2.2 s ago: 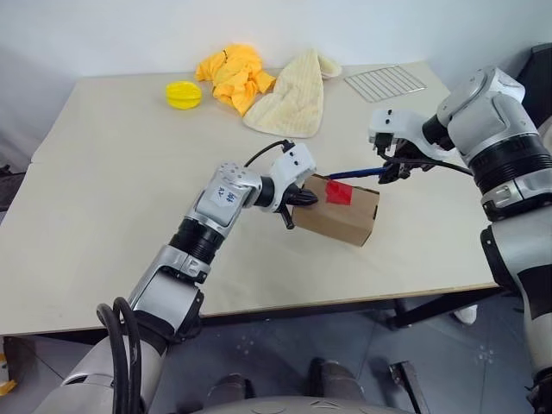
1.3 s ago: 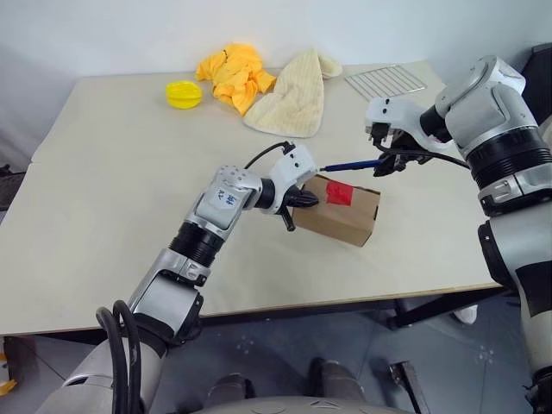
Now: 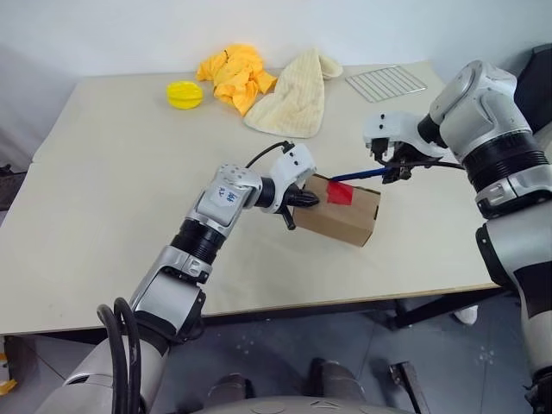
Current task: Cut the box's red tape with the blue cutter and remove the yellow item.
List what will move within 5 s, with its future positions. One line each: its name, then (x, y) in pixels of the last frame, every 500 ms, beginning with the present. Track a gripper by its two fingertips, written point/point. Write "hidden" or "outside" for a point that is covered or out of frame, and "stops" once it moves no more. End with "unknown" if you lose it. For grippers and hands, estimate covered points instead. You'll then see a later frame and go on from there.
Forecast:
cardboard box with red tape: (336, 210) (336, 210) (336, 210) (336, 210) (338, 210) (339, 210) (341, 209) (341, 208) (337, 210) (333, 217) (329, 222)
blue cutter: (362, 174) (366, 176) (376, 179) (392, 184) (409, 189) (427, 195) (433, 204) (436, 206) (435, 205) (438, 205) (441, 205)
left gripper: (319, 202)/(318, 198) (319, 202)/(318, 198) (320, 202)/(319, 198) (320, 202)/(319, 198) (321, 202)/(320, 198) (322, 202)/(321, 198) (312, 191)/(312, 187) (295, 195)/(295, 192) (292, 223)/(291, 220) (298, 223)/(298, 220) (304, 223)/(304, 220)
right gripper: (382, 183)/(384, 174) (389, 184)/(389, 175) (403, 185)/(402, 177) (414, 189)/(413, 180) (421, 202)/(424, 194) (428, 215)/(436, 208) (422, 205)/(437, 198) (408, 184)/(411, 178) (384, 195)/(382, 185) (368, 218)/(368, 211) (356, 235)/(358, 230)

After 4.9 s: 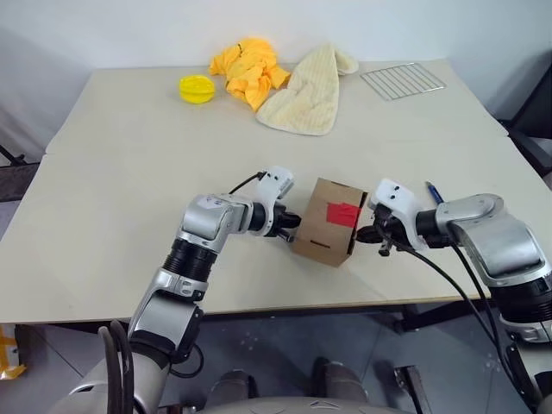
cardboard box with red tape: (329, 222) (334, 222) (340, 223) (342, 223) (343, 224) (345, 226) (350, 228) (354, 230) (354, 228) (348, 227) (340, 227)
blue cutter: (441, 205) (441, 205) (442, 205) hidden hidden hidden hidden (441, 212) (439, 210) hidden (427, 208)
left gripper: (303, 223)/(303, 220) (306, 226)/(306, 222) (309, 229)/(308, 225) (323, 211)/(322, 208) (339, 213)/(338, 209) (343, 220)/(342, 216) (340, 224)/(339, 221) (337, 228)/(336, 225) (336, 226)/(335, 224) (329, 227)/(328, 224) (322, 228)/(321, 225)
right gripper: (354, 236)/(356, 232) (360, 228)/(362, 224) (365, 219)/(366, 216) (363, 214)/(381, 204) (360, 226)/(389, 212) (368, 235)/(397, 219) (378, 252)/(407, 233) (386, 266)/(415, 244) (381, 243)/(404, 236) (367, 230)/(375, 225) (353, 229)/(354, 225)

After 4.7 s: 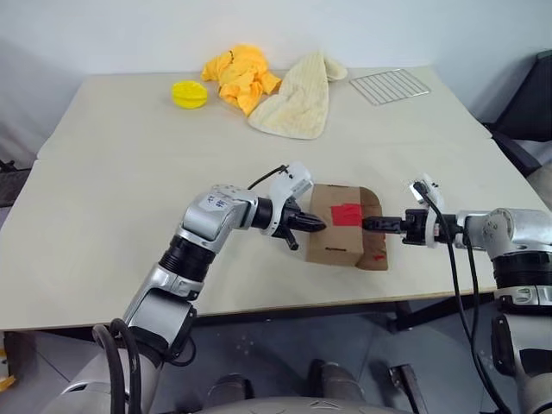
cardboard box with red tape: (346, 227) (336, 228) (333, 228) (345, 224) (356, 212) (362, 206) (362, 202) (356, 208) (354, 211) (355, 212) (356, 220)
blue cutter: hidden (427, 208) (426, 203) (436, 206) hidden (444, 209) stops
left gripper: (326, 228)/(325, 224) (319, 229)/(318, 226) (323, 230)/(322, 228) (321, 227)/(320, 224) (313, 223)/(312, 219) (314, 226)/(313, 222) (317, 223)/(316, 220) (312, 196)/(310, 193) (358, 185)/(353, 179) (332, 224)/(326, 219) (292, 239)/(290, 235)
right gripper: (361, 225)/(362, 221) (348, 231)/(348, 228) (343, 243)/(345, 239) (355, 237)/(357, 234) (369, 222)/(373, 220) (379, 213)/(383, 211) (381, 205)/(385, 204) (378, 208)/(381, 206) (377, 207)/(380, 205) (379, 205)/(383, 204) (398, 215)/(401, 213)

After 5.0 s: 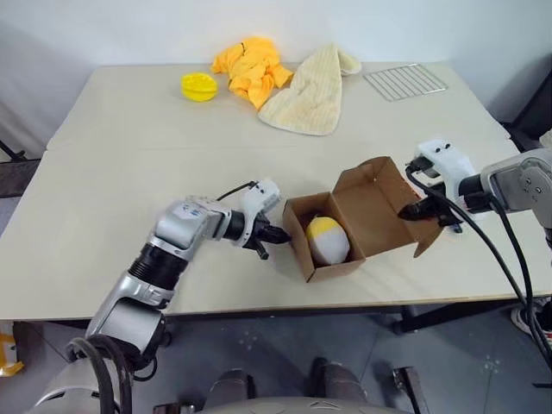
cardboard box with red tape: (356, 220) (354, 226) (356, 218) (361, 213) (362, 213) (368, 214) (371, 216) (358, 220) (356, 216) stops
yellow and white plush toy: (327, 241) (330, 235) (331, 234) (331, 232) (332, 232) (336, 234) (342, 230) (333, 191) (251, 149) (192, 177) hidden
left gripper: (292, 239)/(290, 235) (297, 226)/(296, 223) (293, 226)/(292, 223) (288, 209)/(287, 206) (322, 217)/(317, 196) (344, 235)/(343, 207) (343, 235)/(349, 215) (335, 193)/(329, 180) (256, 153)/(246, 141) (211, 187)/(195, 171) (254, 204)/(232, 174)
right gripper: (398, 215)/(401, 213) (386, 231)/(390, 229) (382, 204)/(403, 196) (401, 208)/(430, 181) (433, 243)/(458, 201) (452, 263)/(482, 219) (460, 270)/(496, 226) (466, 254)/(500, 209) (462, 218)/(488, 173) (456, 215)/(471, 174) (453, 222)/(465, 180)

